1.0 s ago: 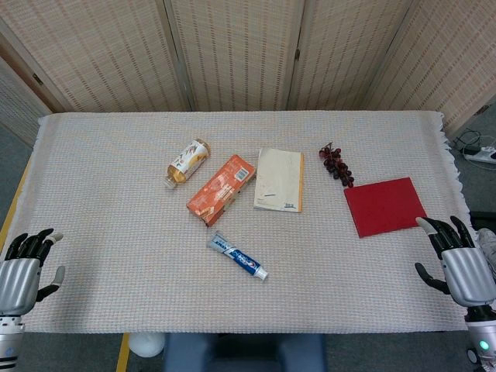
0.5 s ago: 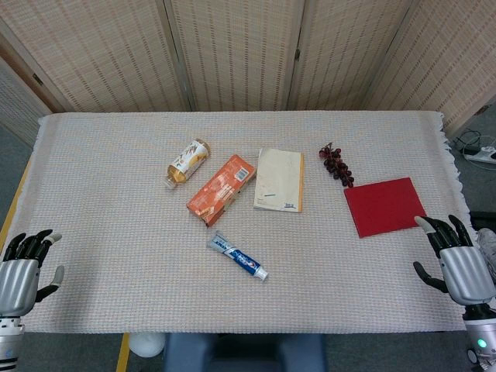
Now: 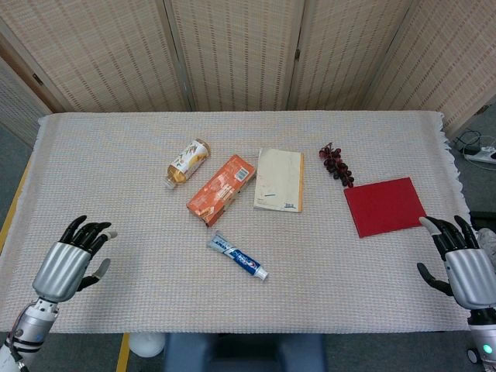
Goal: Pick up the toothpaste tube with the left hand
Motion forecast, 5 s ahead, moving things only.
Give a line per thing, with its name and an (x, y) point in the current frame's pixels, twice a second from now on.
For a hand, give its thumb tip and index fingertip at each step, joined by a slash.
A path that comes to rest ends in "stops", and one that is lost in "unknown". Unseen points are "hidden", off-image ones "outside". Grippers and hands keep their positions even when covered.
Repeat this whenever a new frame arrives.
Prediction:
blue toothpaste tube: (238, 256) (238, 256) (238, 256) (238, 256) (238, 256) (237, 261) (233, 258) (227, 246) (226, 235) (235, 241) (237, 245)
left robot hand: (109, 260)/(116, 233) (175, 266)/(195, 241) (204, 265)/(223, 246) (228, 265)/(246, 250) (228, 264)/(246, 249) (221, 270)/(243, 250) (220, 266)/(237, 247) (220, 254)/(227, 235) (219, 244)/(224, 224) (228, 252)/(232, 231) (231, 256)/(235, 234)
right robot hand: (419, 264)/(420, 219) (420, 265)/(421, 219) (421, 263)/(423, 218) (422, 263)/(424, 219) (424, 263)/(425, 219) (423, 263)/(425, 219) (410, 261)/(409, 216) (353, 255)/(343, 212) (292, 248)/(275, 207) (273, 247)/(254, 207) (266, 244)/(247, 204)

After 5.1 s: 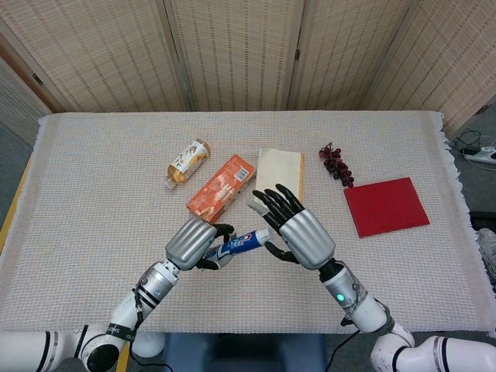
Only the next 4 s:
blue toothpaste tube: (236, 246) (236, 246) (235, 249) (230, 251) (227, 253) (218, 249) (208, 244) stops
left robot hand: (231, 257)/(235, 235) (230, 258)/(235, 238) (229, 260)/(234, 239) (227, 262)/(233, 240) (227, 262)/(234, 241) (217, 257)/(224, 237) (205, 251)/(214, 233) (192, 245)/(201, 226) (157, 233)/(163, 206)
right robot hand: (267, 243)/(248, 203) (270, 240)/(253, 198) (272, 238)/(254, 196) (266, 241)/(247, 200) (261, 245)/(236, 205) (278, 241)/(257, 201) (324, 235)/(313, 192) (359, 236)/(353, 191) (380, 239)/(377, 195)

